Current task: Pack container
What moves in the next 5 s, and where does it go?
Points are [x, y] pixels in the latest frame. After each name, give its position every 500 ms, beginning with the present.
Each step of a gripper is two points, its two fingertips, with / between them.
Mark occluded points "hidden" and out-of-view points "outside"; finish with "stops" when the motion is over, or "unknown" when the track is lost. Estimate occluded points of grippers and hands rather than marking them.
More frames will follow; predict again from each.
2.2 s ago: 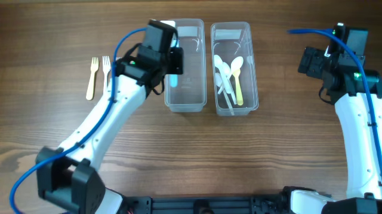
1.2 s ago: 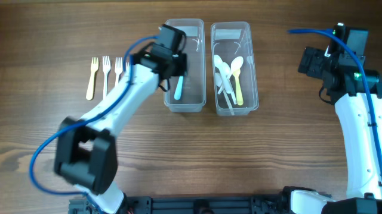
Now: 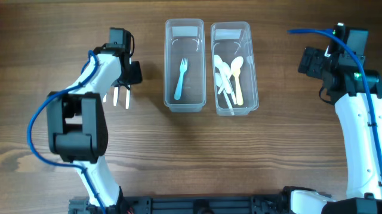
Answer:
white plastic fork: [128, 84] [129, 83] [131, 82] [147, 82] [168, 82] [188, 83] [192, 83] stops
robot's left gripper: [124, 79]/[135, 78] [129, 78]/[131, 78] [130, 80]/[131, 80] [140, 47]/[140, 47] [185, 58]/[185, 58] [179, 65]/[195, 67] [147, 51]/[166, 51] [115, 57]/[129, 56] [105, 74]/[119, 71] [113, 80]/[125, 79] [119, 78]/[119, 78]

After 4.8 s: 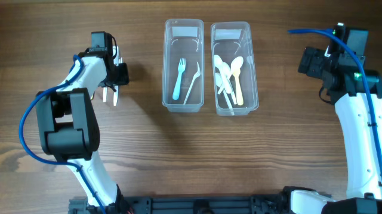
white plastic fork: [117, 81] [119, 81] [142, 61] [161, 61] [178, 73] [184, 77] stops
robot's left gripper: [114, 79]/[124, 78] [119, 79]/[119, 79] [128, 52]/[128, 52] [180, 59]/[180, 59] [180, 61]/[192, 62] [130, 50]/[146, 50] [89, 61]/[103, 58] [96, 77]/[109, 75] [101, 74]/[113, 73] [101, 73]/[114, 72] [108, 71]/[109, 71]

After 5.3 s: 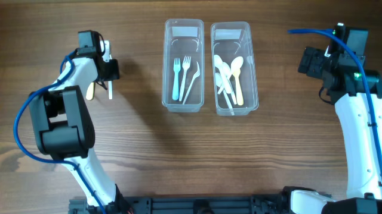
white plastic fork: [110, 75] [138, 48] [180, 67] [184, 71] [188, 75] stops
pale yellow plastic fork: [93, 78] hidden [93, 78] hidden hidden [93, 78] [93, 78] [93, 78] [93, 78] [93, 75] [121, 45]
robot's left gripper: [111, 71]/[111, 71] [140, 43]/[140, 43] [181, 59]/[181, 59] [177, 64]/[189, 65] [126, 50]/[137, 49] [68, 63]/[82, 57] [70, 74]/[85, 69] [82, 76]/[96, 73] [91, 75]/[95, 74] [93, 76]/[94, 75] [122, 41]/[123, 41]

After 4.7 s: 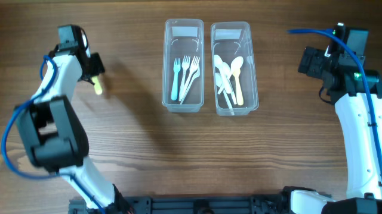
white plastic fork: [184, 77] [184, 77] [184, 77] [188, 78] [192, 78] stops
pale yellow plastic fork: [94, 74] [135, 49] [179, 63] [184, 72] [178, 77] stops
robot's left gripper: [93, 67]/[94, 66] [156, 45]/[157, 45] [191, 60]/[193, 60] [174, 56]/[186, 55] [169, 50]/[187, 50] [100, 35]/[132, 25] [95, 36]/[127, 25] stops
robot's right gripper: [310, 57]/[346, 64] [310, 57]/[345, 64] [310, 57]/[346, 64] [310, 57]/[346, 64] [310, 57]/[345, 64] [310, 57]/[345, 64] [310, 57]/[346, 64] [310, 57]/[346, 64] [316, 51]/[356, 60] [311, 72]/[359, 70] [275, 110]/[310, 105]

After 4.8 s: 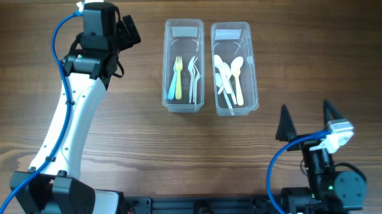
robot's left gripper: [95, 36]/[127, 25] [95, 36]/[127, 25] [95, 36]/[127, 25] [95, 36]/[127, 25] [95, 36]/[127, 25] [88, 39]/[122, 28] [26, 95]/[70, 81] [51, 134]/[87, 122] [80, 126]/[110, 118] [87, 121]/[116, 113] [90, 120]/[119, 113]
robot's right gripper: [284, 105]/[322, 100] [267, 112]/[300, 106] [265, 112]/[297, 106] stops

